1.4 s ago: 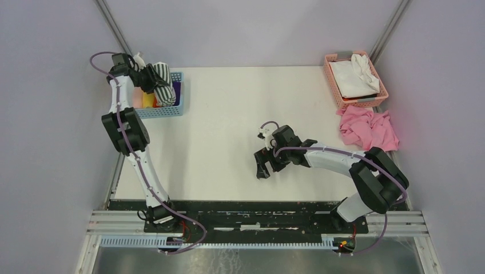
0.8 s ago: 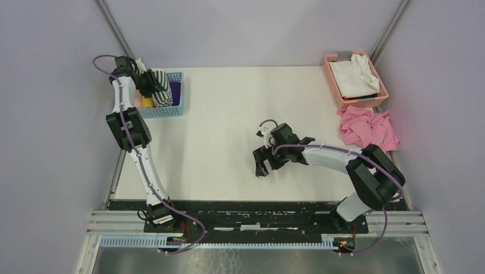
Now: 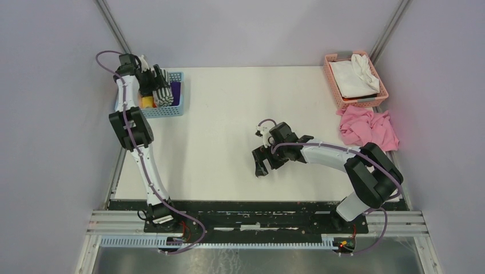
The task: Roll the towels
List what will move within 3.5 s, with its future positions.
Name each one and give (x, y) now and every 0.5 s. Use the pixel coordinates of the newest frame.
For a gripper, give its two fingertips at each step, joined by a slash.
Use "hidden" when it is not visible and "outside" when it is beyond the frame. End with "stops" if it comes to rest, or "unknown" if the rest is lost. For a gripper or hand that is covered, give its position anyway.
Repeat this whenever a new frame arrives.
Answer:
robot's left gripper: (155, 94)/(169, 87) (148, 90)/(162, 82) (149, 97)/(164, 89) (147, 96)/(164, 89) (147, 90)/(164, 82) (151, 100)/(171, 92) (144, 121)/(167, 114) (150, 130)/(171, 122)
robot's right gripper: (257, 174)/(270, 165) (259, 174)/(273, 165) (259, 172)/(273, 163) (259, 171)/(274, 162) (266, 155)/(283, 145) (305, 132)/(330, 128) (335, 128)/(363, 128) (335, 129)/(364, 129)

